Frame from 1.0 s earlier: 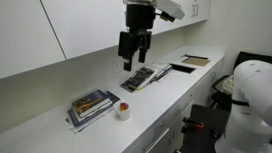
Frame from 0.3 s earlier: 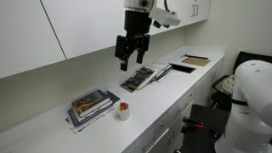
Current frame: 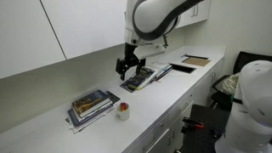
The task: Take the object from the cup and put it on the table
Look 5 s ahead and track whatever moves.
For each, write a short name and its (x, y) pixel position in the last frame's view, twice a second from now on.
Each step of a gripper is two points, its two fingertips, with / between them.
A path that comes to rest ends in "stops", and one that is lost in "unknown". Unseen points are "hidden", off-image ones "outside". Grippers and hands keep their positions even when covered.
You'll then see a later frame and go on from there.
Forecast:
red and yellow glue stick: (123, 108) (123, 108) (123, 108) (123, 108) (122, 108) (120, 108) (115, 98) (130, 93) (139, 91) (147, 88) (154, 86)
gripper: (136, 74)/(123, 79) (134, 89)/(121, 92) (129, 95)/(117, 98) (127, 98)/(115, 101) (124, 102)/(119, 103) (122, 102)/(118, 104) (116, 92)/(112, 94) (128, 86)/(124, 88) (152, 90)/(148, 91) (159, 85)/(156, 84) (156, 84)/(153, 83)

